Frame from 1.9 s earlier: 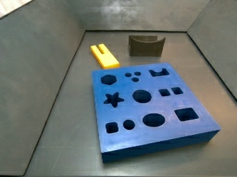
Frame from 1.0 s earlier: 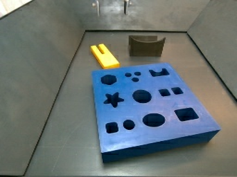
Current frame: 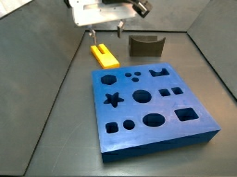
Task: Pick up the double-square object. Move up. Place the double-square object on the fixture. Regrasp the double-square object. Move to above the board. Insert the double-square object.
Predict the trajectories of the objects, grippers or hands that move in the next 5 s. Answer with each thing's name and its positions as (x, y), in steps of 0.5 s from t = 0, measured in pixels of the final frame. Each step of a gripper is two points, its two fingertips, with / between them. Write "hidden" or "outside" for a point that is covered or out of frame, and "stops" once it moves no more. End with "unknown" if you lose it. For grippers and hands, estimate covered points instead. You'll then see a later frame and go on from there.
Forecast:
yellow double-square peg: (105, 56) (105, 56) (105, 56) (105, 56) (105, 56) (105, 54) (104, 47) (105, 40) (104, 28) (104, 14) (106, 8)
gripper: (119, 38)/(98, 43) (116, 47)/(96, 53) (113, 54)/(94, 60) (108, 56)/(99, 58) (108, 55)/(99, 58) (108, 54)/(99, 57) (107, 46)/(98, 49) (107, 39)/(98, 41) (107, 28)/(97, 30) (106, 14)/(96, 17) (109, 4)/(97, 6)

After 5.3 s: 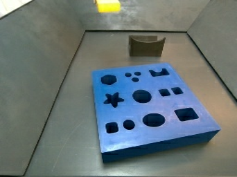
yellow double-square peg: (108, 4) (112, 3) (121, 2) (127, 1) (131, 1) (136, 1) (141, 2) (145, 2) (146, 3) (146, 12) (145, 25)
gripper: (113, 2)/(100, 3) (120, 1)/(107, 1) (127, 0)/(115, 1) (133, 3)/(121, 4) (138, 4)/(126, 5) (143, 4)/(131, 5) (149, 4)/(137, 5) (152, 4)/(141, 5) (154, 4)/(142, 5) (150, 19)/(139, 19) (149, 34)/(139, 33)

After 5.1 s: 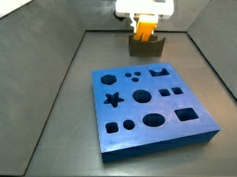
yellow double-square peg: (145, 28) (147, 38) stops
gripper: (150, 36)/(140, 36) (157, 43)/(135, 42) (160, 31)/(137, 31) (163, 17)/(139, 16) (172, 3)/(145, 1) outside outside outside outside outside outside

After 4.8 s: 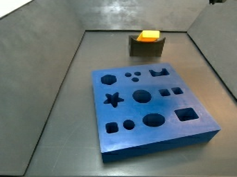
yellow double-square peg: (147, 38) (147, 38) (147, 38) (147, 38) (149, 32) (156, 14) (160, 4) hidden hidden hidden (120, 1)
gripper: outside (168, 4)/(141, 3) (164, 20)/(139, 20) (162, 33)/(139, 33) (157, 30)/(147, 30) (164, 12)/(153, 12) outside outside outside outside outside

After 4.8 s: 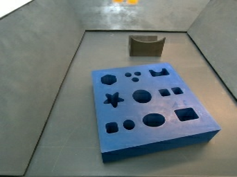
yellow double-square peg: (126, 0) (112, 3) (110, 5) (113, 5) (126, 6) (140, 10) (153, 22) (165, 31) (175, 38) (184, 44) (191, 45)
gripper: outside outside outside outside outside outside outside (180, 4)/(158, 4) (187, 17)/(167, 18) (196, 25)/(176, 26) (202, 26)/(183, 28)

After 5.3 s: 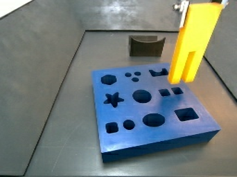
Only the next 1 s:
yellow double-square peg: (195, 45) (187, 55) (183, 61)
gripper: (205, 25)/(186, 27) (195, 39)/(177, 40) (193, 46)/(175, 47)

